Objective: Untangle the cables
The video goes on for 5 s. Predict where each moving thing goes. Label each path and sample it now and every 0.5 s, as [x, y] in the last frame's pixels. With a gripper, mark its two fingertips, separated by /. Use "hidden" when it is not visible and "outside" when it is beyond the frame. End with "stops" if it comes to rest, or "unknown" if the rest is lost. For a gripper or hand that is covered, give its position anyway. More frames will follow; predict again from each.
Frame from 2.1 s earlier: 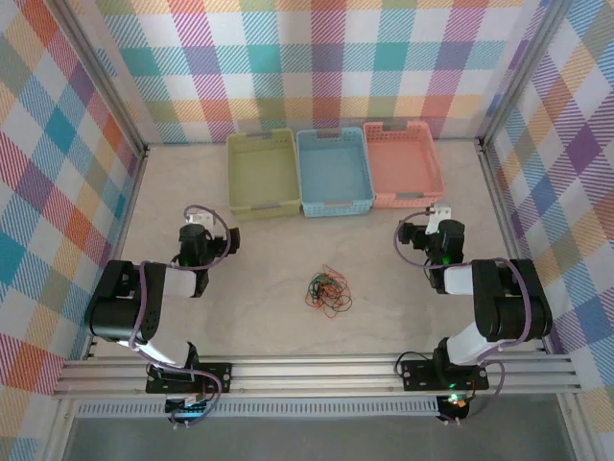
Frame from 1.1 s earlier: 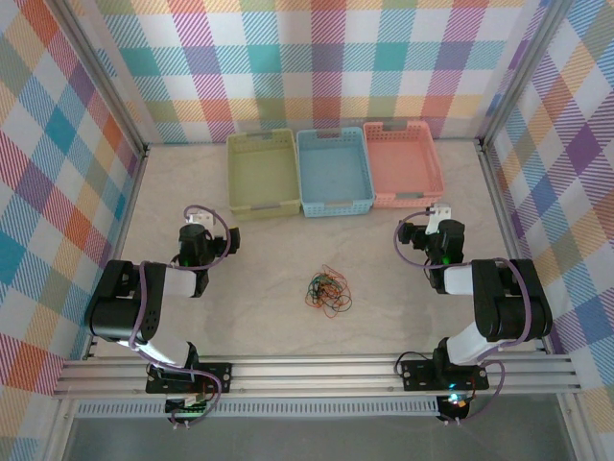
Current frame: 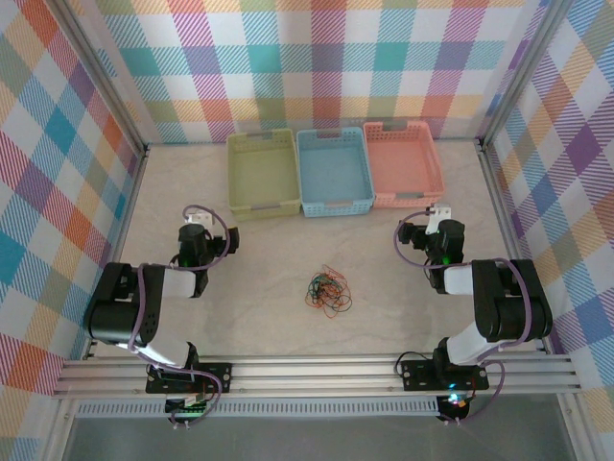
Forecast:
black cable: [332, 293] [332, 293] [332, 293] [332, 293] [332, 293] [332, 293] [333, 292] [332, 287] [321, 279] [312, 272] [311, 271]
orange cable: [329, 291] [329, 291] [329, 291] [329, 291] [329, 291] [329, 291] [330, 290] [327, 286] [316, 277] [308, 271] [307, 270]
green cable: [322, 288] [322, 288] [322, 288] [322, 288] [322, 288] [322, 288] [322, 287] [317, 283] [305, 276] [295, 271] [294, 270]
robot's left gripper: [198, 229]/[230, 228] [200, 202]/[232, 195] [213, 220]/[236, 203] [262, 248]/[282, 240] [308, 271]/[324, 270] [306, 281]/[324, 282] [314, 286]/[325, 287] [317, 284]/[317, 284] [298, 271]/[299, 271] [294, 267]/[294, 267] [293, 267]/[293, 267]
robot's right gripper: [406, 220]/[438, 221] [413, 207]/[444, 210] [383, 209]/[403, 208] [340, 238]/[354, 232] [345, 236]/[361, 231] [346, 237]/[362, 232] [347, 237]/[363, 232] [345, 238]/[360, 233] [326, 249]/[337, 242] [320, 261]/[329, 253] [321, 265]/[330, 259]

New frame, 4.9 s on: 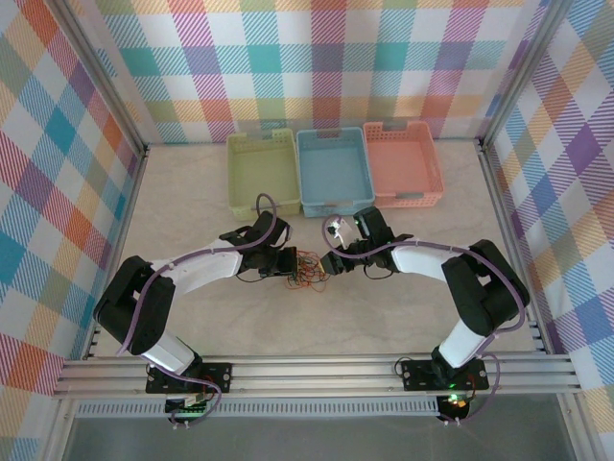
black cable: [311, 271] [310, 271] [312, 270] [319, 267] [330, 263] [344, 258] [370, 249] [375, 245] stops
orange cable: [307, 270] [306, 270] [307, 269] [309, 268] [311, 266] [314, 265] [320, 261] stops
robot's left gripper: [293, 267]/[294, 267] [292, 269]/[293, 269] [292, 269]/[293, 269] [292, 269]/[293, 269] [292, 268]/[293, 268] [292, 268]/[293, 268] [292, 269]/[293, 269] [292, 269]/[293, 269] [290, 269]/[295, 268] [281, 264]/[297, 263] [303, 250]/[321, 249]
robot's right gripper: [320, 264]/[329, 258] [321, 264]/[329, 259] [322, 265]/[327, 261] [340, 250]/[340, 250] [357, 241]/[358, 241] [381, 235]/[382, 235] [406, 238]/[407, 238] [406, 234]/[407, 234] [399, 230]/[400, 230] stops

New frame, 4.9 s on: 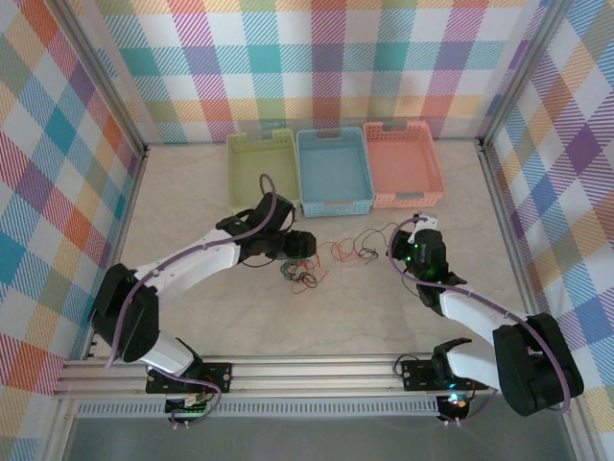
black cable: [373, 244] [373, 244] [373, 244] [373, 244] [373, 244] [373, 244] [370, 244] [362, 244] [355, 244] [357, 242] [361, 240]
orange cable: [321, 260] [321, 260] [320, 260] [319, 260] [319, 261] [318, 262] [314, 263] [304, 266] [295, 269] [291, 268] [288, 267]
green cable: [297, 272] [297, 272] [297, 272] [297, 272] [297, 272] [297, 272] [294, 272] [287, 273] [280, 274] stops
robot's left gripper: [295, 250]/[313, 249] [314, 258]/[332, 258] [315, 260]/[333, 260] [314, 260]/[333, 261] [330, 242]/[347, 246] [337, 250]/[354, 254] [340, 257]/[347, 258] [327, 270]/[328, 270] [298, 267]/[298, 267] [279, 264]/[279, 265] [270, 260]/[271, 260]
robot's right gripper: [396, 230]/[397, 230] [396, 230]/[396, 230] [396, 230]/[396, 231] [396, 231]/[396, 231] [395, 230]/[396, 230] [395, 230]/[396, 230] [395, 231]/[396, 231] [397, 231]/[397, 231] [400, 229]/[400, 229] [407, 230]/[407, 230] [414, 230]/[415, 230]

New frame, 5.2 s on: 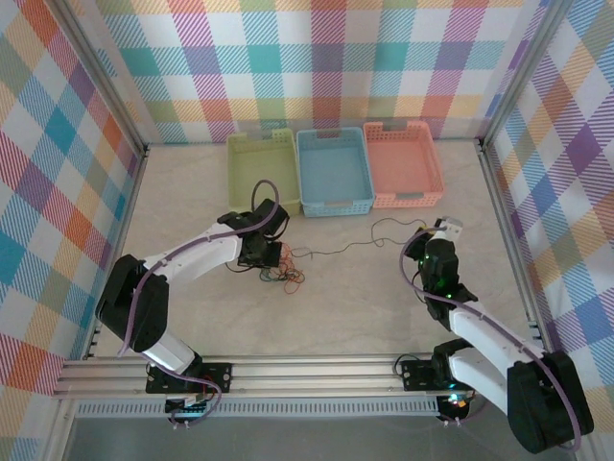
black cable: [363, 239] [383, 241] [412, 243] [398, 225] [380, 176] [356, 140] [337, 159] [344, 175] [348, 176] stops
robot's left gripper: [264, 260]/[265, 260] [253, 259]/[253, 259] [247, 258]/[248, 258] [261, 259]/[261, 259] [263, 257]/[263, 257] [263, 258]/[264, 258] [263, 258]/[264, 258] [264, 258]/[265, 258] [273, 256]/[274, 256] [283, 254]/[283, 254] [286, 255]/[287, 255]
robot's right gripper: [424, 228]/[424, 228] [448, 236]/[448, 236] [456, 240]/[456, 240] [428, 211]/[429, 212] [415, 148]/[416, 148] [382, 96]/[383, 96] [345, 135]/[349, 137] [346, 165]/[353, 167] [313, 234]/[319, 229] [297, 257]/[302, 243] [301, 250]/[305, 242]

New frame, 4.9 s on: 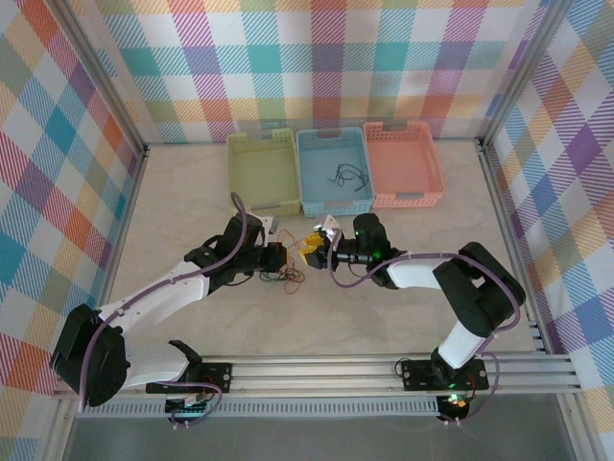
orange cable: [291, 258] [294, 257] [297, 257] [300, 256] [301, 254] [302, 253] [303, 253] [308, 250] [320, 244] [329, 239] [333, 238]
green cable: [278, 274] [278, 274] [278, 274] [278, 274] [278, 274] [278, 273] [278, 273] [281, 269] [282, 265] [286, 253] [286, 251]
robot's left gripper: [285, 255]/[286, 255] [289, 257]/[290, 257] [276, 252]/[291, 253] [269, 256]/[288, 257] [284, 238]/[302, 239] [288, 233]/[304, 236] [305, 236]/[317, 240] [301, 230]/[308, 232] [285, 231]/[291, 233] [265, 232]/[269, 234] [272, 238]/[284, 241]
robot's right gripper: [300, 252]/[304, 242] [307, 239]/[307, 238] [321, 232]/[321, 232] [323, 232]/[323, 231] [336, 223]/[337, 223] [339, 222]/[339, 221] [340, 221]/[340, 221] [347, 219]/[348, 219] [382, 209]/[383, 209] [411, 216]/[412, 216] [414, 221]/[415, 221]

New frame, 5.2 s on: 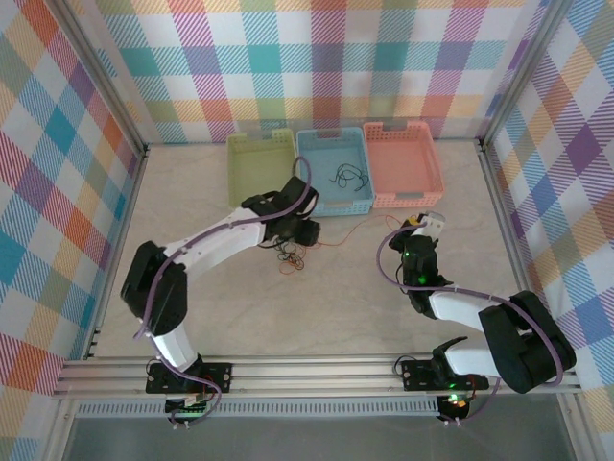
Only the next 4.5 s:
robot's left gripper: [298, 230]/[312, 235] [345, 230]/[360, 237] [336, 231]/[341, 234] [311, 228]/[311, 228] [298, 220]/[299, 220] [251, 208]/[256, 209] [243, 206]/[252, 206] [312, 229]/[330, 237] [321, 230]/[334, 239] [308, 225]/[310, 226]
robot's right gripper: [411, 220]/[412, 220] [409, 219]/[410, 219] [409, 218]/[410, 218] [404, 217]/[405, 218] [394, 214]/[395, 214] [405, 211]/[405, 212] stops

